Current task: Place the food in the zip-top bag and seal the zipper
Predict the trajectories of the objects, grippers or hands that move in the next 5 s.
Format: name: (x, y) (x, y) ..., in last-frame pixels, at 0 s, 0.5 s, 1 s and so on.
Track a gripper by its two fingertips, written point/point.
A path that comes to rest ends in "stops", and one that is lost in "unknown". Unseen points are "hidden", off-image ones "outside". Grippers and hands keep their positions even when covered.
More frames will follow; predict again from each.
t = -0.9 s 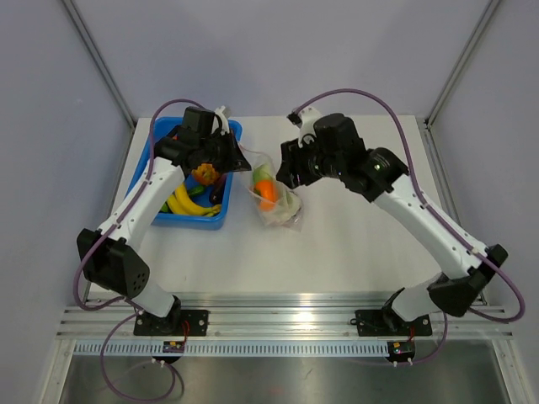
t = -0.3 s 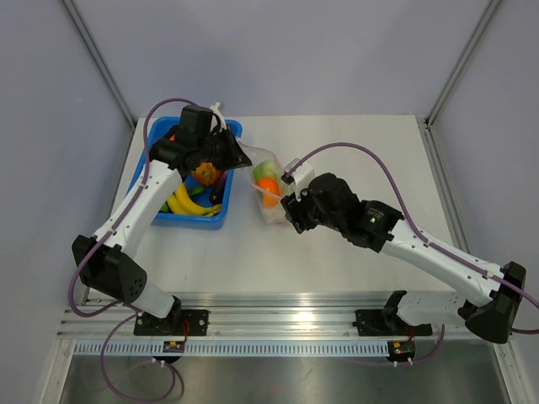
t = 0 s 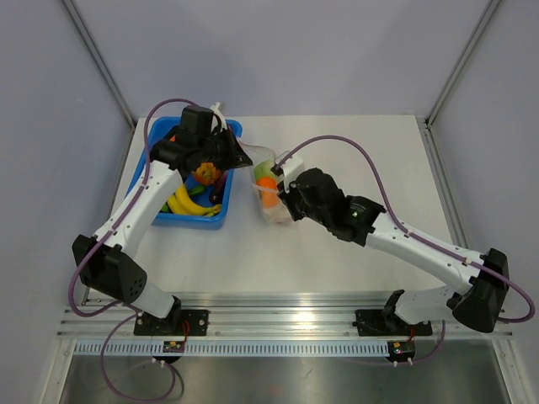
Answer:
clear zip-top bag of toy food: (269, 186) (277, 189) (282, 194) (282, 197) (282, 197) (282, 196) (284, 194) (285, 198) (285, 203) stops
robot's left gripper: (252, 162)/(252, 162) (228, 159)/(249, 159) (221, 160)/(241, 176) (229, 168)/(239, 190) (231, 170)/(239, 193) (234, 175)/(242, 196) (243, 182)/(248, 191) (246, 180)/(246, 180) (248, 182)/(248, 182) stops
robot's right gripper: (283, 199)/(284, 198) (305, 182)/(305, 182) (308, 183)/(308, 183) (310, 183)/(310, 183) (311, 184)/(311, 184) (311, 183)/(311, 183) (312, 182)/(312, 182) (306, 168)/(317, 159) (240, 186)/(246, 173) (238, 189)/(242, 181) (237, 178)/(238, 177)

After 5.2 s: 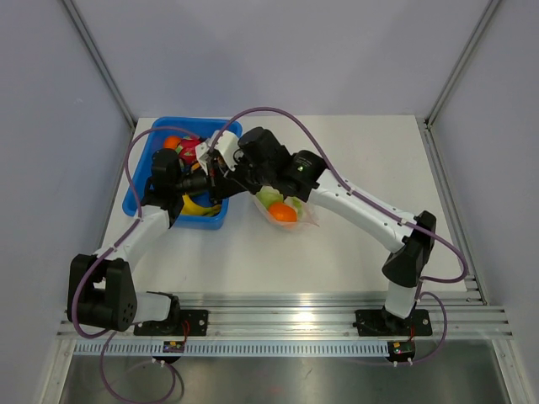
clear zip-top bag of toy food: (284, 205) (294, 207) (296, 207) (296, 206) (293, 205) (274, 199) (275, 196) (291, 174) (325, 144) (334, 162) (324, 175)
robot's left gripper: (248, 186)/(248, 186) (249, 189)/(249, 197) (258, 184)/(259, 191) (262, 187)/(262, 187) (261, 182)/(261, 182) (241, 167)/(241, 167) (242, 165)/(242, 165) (260, 137)/(260, 137) (281, 93)/(286, 101) (236, 114)/(256, 125) (199, 177)/(226, 180)
robot's right gripper: (238, 179)/(239, 178) (255, 183)/(256, 181) (252, 186)/(253, 185) (257, 184)/(258, 183) (280, 188)/(281, 187) (307, 202)/(308, 201) (320, 211)/(322, 210) (350, 155)/(352, 155) (371, 113)/(373, 112) (360, 158)/(392, 157) (360, 188)/(390, 195)

